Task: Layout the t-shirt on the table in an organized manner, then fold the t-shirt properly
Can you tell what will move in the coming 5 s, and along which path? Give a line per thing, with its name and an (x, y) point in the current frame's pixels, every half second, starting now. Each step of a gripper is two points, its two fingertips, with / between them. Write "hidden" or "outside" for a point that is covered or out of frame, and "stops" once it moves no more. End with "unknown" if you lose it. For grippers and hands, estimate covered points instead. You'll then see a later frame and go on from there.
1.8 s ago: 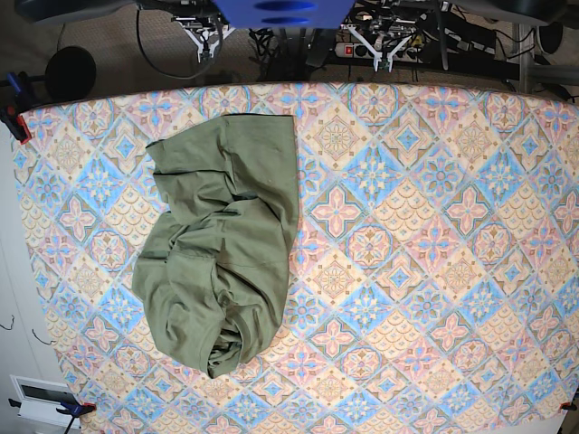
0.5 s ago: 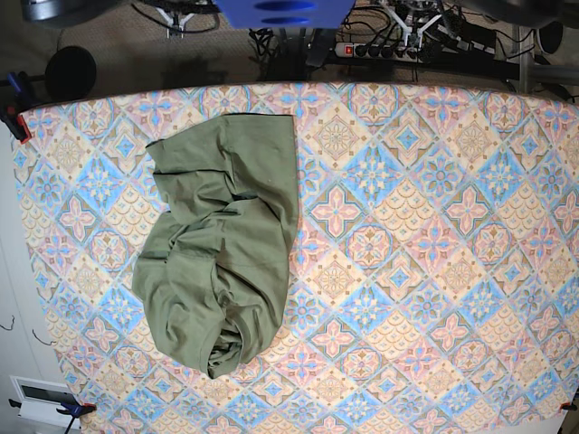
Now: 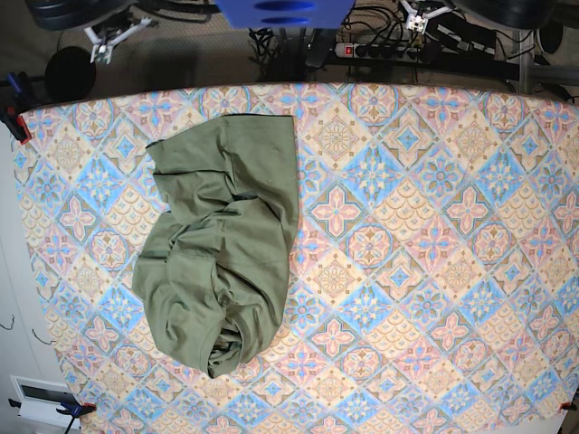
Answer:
robot's left gripper: (412, 15)/(412, 15) (398, 52)/(398, 52) (395, 93)/(395, 93) (383, 124)/(383, 123) (378, 122)/(378, 122) (376, 121)/(375, 121) (376, 122)/(375, 122) (356, 137)/(356, 136) (319, 139)/(299, 131) (276, 141)/(253, 130) (263, 138)/(242, 124)
robot's right gripper: (114, 39)/(114, 39) (104, 79)/(103, 79) (141, 144)/(141, 144) (188, 224)/(175, 225) (222, 247)/(201, 251) (221, 253)/(200, 257) (211, 250)/(209, 251) (165, 290)/(164, 290) (115, 302)/(114, 302) (107, 302)/(105, 302) (107, 302)/(105, 302)

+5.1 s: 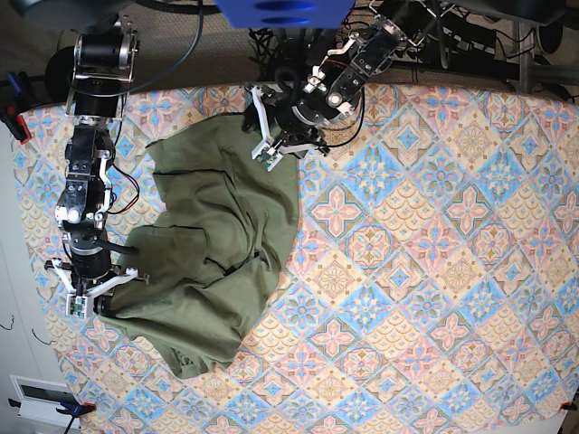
olive green t-shirt: (211, 242) (232, 242) (252, 241) (273, 241) (278, 242) (262, 240) (255, 239) (255, 239) (259, 242) (278, 267) (286, 318)
robot's left gripper: (263, 141)/(243, 124) (280, 150)/(264, 130) (343, 166)/(342, 165) (451, 207)/(450, 206) (491, 218)/(479, 213) (479, 209)/(460, 203) (450, 199)/(430, 200) (430, 206)/(410, 208) (403, 203)/(398, 203) (464, 269)/(463, 269) (481, 349)/(481, 350)
robot's right gripper: (107, 302)/(106, 302) (107, 303)/(106, 302) (108, 302)/(106, 302) (110, 299)/(108, 299) (93, 282)/(92, 282) (74, 280)/(73, 280) (80, 280)/(78, 280) (82, 281)/(81, 280) (82, 282)/(80, 281) (87, 276)/(85, 276) (89, 349)/(88, 349)

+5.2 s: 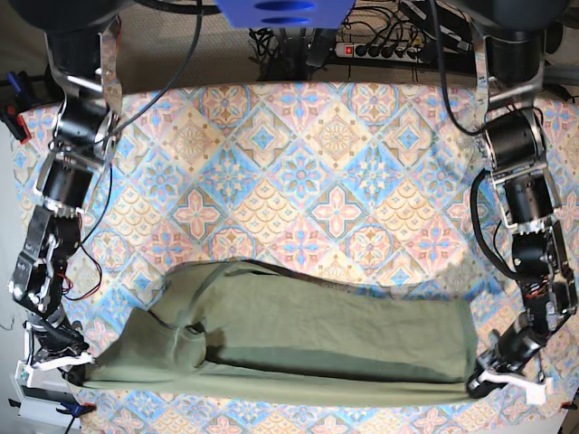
olive green t-shirt: (289, 338) (272, 336) (255, 334) (238, 322) (221, 296) (204, 270) (199, 262) (199, 262) (203, 261) (223, 257) (230, 245)
robot's left gripper: (469, 386)/(468, 386) (455, 352)/(447, 357) (431, 256)/(424, 260) (419, 331)/(400, 347) (406, 316)/(387, 334) (425, 311)/(406, 328) (377, 317)/(355, 331) (333, 300)/(306, 308) (319, 294)/(319, 294) (351, 269)/(351, 269) (400, 210)/(400, 210)
robot's right gripper: (85, 374)/(84, 374) (77, 403)/(76, 402) (96, 344)/(95, 344) (96, 343)/(94, 342) (105, 287)/(104, 286) (66, 188)/(65, 187) (70, 147)/(69, 147) (71, 150)/(70, 150) (70, 154)/(69, 154) (68, 162)/(67, 161) (69, 161)/(68, 161)

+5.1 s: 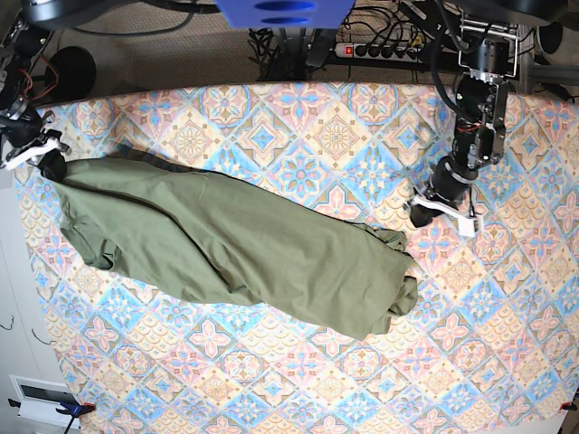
olive green t-shirt: (232, 243) (232, 243) (232, 243) (233, 249) (245, 272) (248, 329) (238, 379) (242, 397) (244, 404) (241, 393) (182, 301)
robot's left gripper: (410, 217)/(410, 217) (427, 255)/(413, 265) (404, 257)/(394, 266) (404, 284)/(403, 284) (432, 360)/(431, 361) outside outside outside outside outside outside
robot's right gripper: (68, 166)/(67, 166) (69, 164)/(68, 164) (69, 168)/(68, 168) (60, 202)/(59, 201) (61, 259)/(61, 259) (75, 386)/(74, 384) outside outside outside outside outside

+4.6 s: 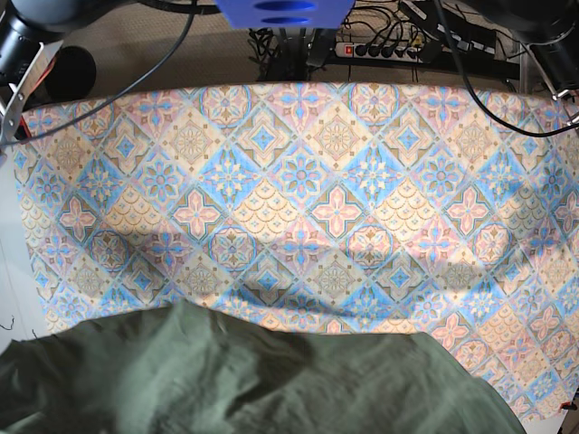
olive green t-shirt: (240, 391) (167, 278) (95, 166) (90, 174) (86, 183) (139, 219) (166, 236) (174, 240) stops
robot's left gripper: outside outside outside (545, 285)/(544, 285) (458, 233)/(458, 233) (451, 223)/(450, 223) (450, 223)/(449, 223) (377, 213)/(374, 211) (250, 210)/(239, 204) (191, 180)/(184, 164) (194, 194)/(188, 179)
robot's right gripper: outside outside outside outside (45, 281)/(44, 282) (198, 343)/(197, 344) (234, 421)/(224, 424) (159, 307)/(145, 312) (79, 212)/(65, 213) (50, 197)/(36, 196) (52, 192)/(38, 192)

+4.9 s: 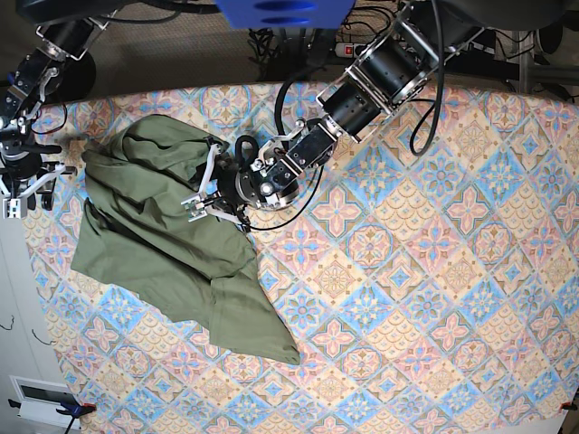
olive green t-shirt: (174, 239) (174, 241) (210, 237) (273, 237) (300, 241) (300, 242) (300, 242) (300, 242) (300, 242) (298, 236) (327, 227)
robot's left gripper: (193, 194)/(187, 179) (195, 208)/(193, 202) (227, 202)/(226, 201) (358, 250)/(356, 249) (404, 235)/(383, 229) (394, 177)/(373, 172) (363, 183)/(362, 183) (370, 179)/(360, 176) (366, 166)/(345, 164) (334, 175)/(333, 174) (400, 212)/(399, 211)
robot's right gripper: (51, 198)/(37, 197) (45, 200)/(31, 200) (46, 201)/(32, 201) (64, 193)/(49, 194) (89, 182)/(74, 185) (89, 183)/(75, 186) (89, 183)/(74, 186) (89, 184)/(75, 187) (89, 183)/(75, 186) (88, 184)/(74, 187) (84, 204)/(69, 206)

